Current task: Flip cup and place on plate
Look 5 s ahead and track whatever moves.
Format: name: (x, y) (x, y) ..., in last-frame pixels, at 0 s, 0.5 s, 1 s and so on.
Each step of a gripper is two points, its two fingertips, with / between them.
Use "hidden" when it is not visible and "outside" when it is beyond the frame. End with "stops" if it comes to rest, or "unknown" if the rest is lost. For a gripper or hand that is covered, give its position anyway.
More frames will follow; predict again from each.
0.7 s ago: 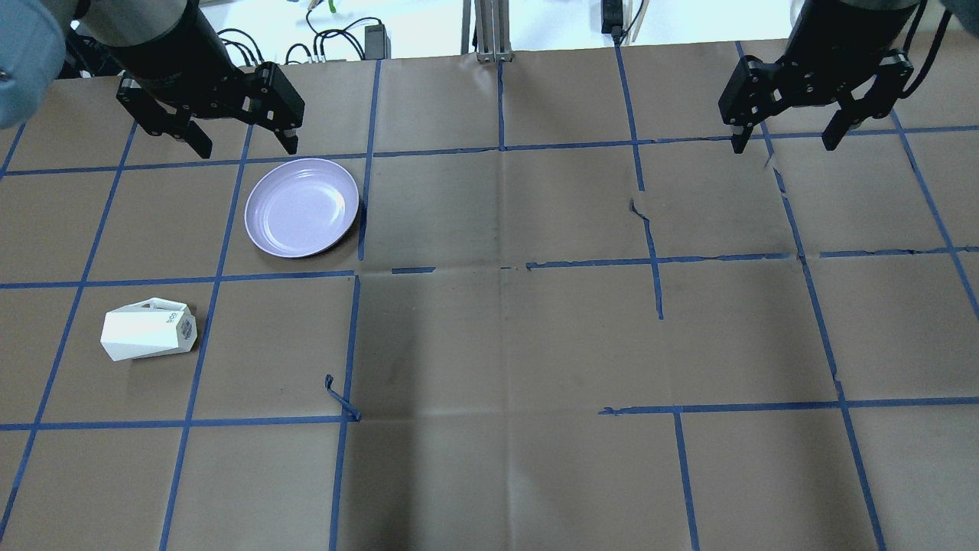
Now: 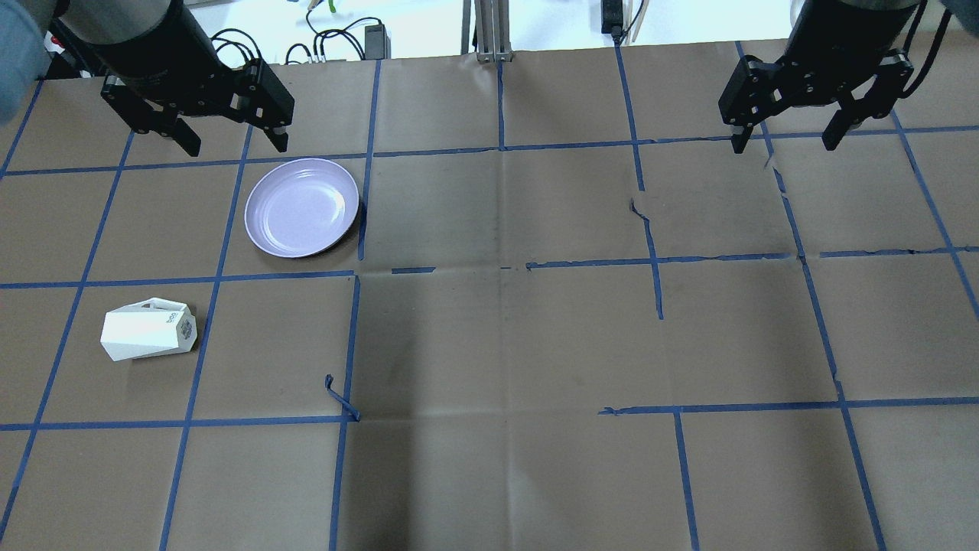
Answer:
robot's left gripper: (202, 148)/(282, 144) (140, 157)/(223, 152) (34, 186)/(115, 187) outside/(4, 229) outside outside/(8, 272) (34, 300)/(53, 288) (84, 317)/(91, 305) (119, 334)/(119, 321) (129, 333)/(127, 328) (119, 315)/(119, 314)

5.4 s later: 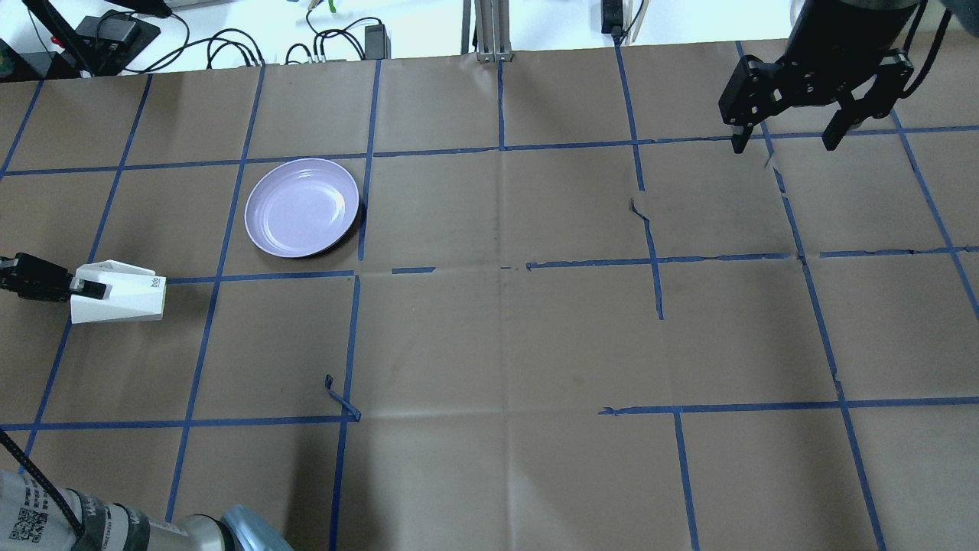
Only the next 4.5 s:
white faceted cup: (116, 292) (137, 241) (186, 196) (247, 181) (278, 196) (284, 208) stops
robot's left gripper: (105, 293)/(105, 292) (127, 246)/(129, 244) (183, 197)/(187, 196) (259, 179)/(263, 180) (292, 193)/(296, 194) (292, 210)/(296, 212) (283, 203)/(305, 212) (251, 179)/(305, 193) (230, 163)/(299, 168) (227, 163)/(304, 166)

